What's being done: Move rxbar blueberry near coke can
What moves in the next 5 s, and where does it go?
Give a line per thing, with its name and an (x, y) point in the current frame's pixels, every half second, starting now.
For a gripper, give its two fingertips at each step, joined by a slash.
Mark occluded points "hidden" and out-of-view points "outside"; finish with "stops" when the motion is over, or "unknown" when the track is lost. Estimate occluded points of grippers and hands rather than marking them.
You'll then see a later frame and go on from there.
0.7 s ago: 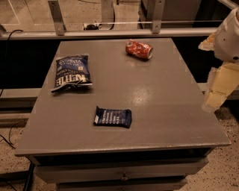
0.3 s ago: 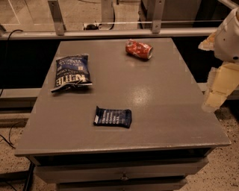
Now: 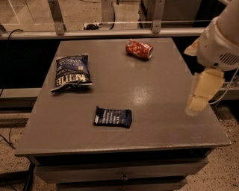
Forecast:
dark blue rxbar: (113, 118) (113, 118) (113, 118) (113, 118) (113, 118) (115, 116) (122, 113) (143, 86) (146, 79) (149, 75) (153, 69)
robot gripper with yellow fingers: (190, 113)/(186, 52) (159, 129)/(158, 69) (130, 142)/(133, 84) (113, 141)/(118, 93) (105, 136)/(109, 101) (104, 129)/(108, 106) (111, 121)/(114, 104) (132, 94)/(134, 76) (135, 87)/(136, 69) (138, 83)/(140, 66) (143, 74)/(145, 60)

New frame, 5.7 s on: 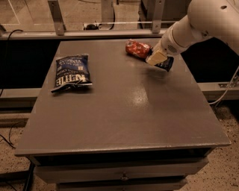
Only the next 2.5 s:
robot gripper with yellow fingers: (150, 63)/(152, 53) (151, 62)/(153, 53) (152, 61)/(154, 52) (151, 64)/(156, 49) (148, 70)/(163, 41) (166, 63)/(185, 27)

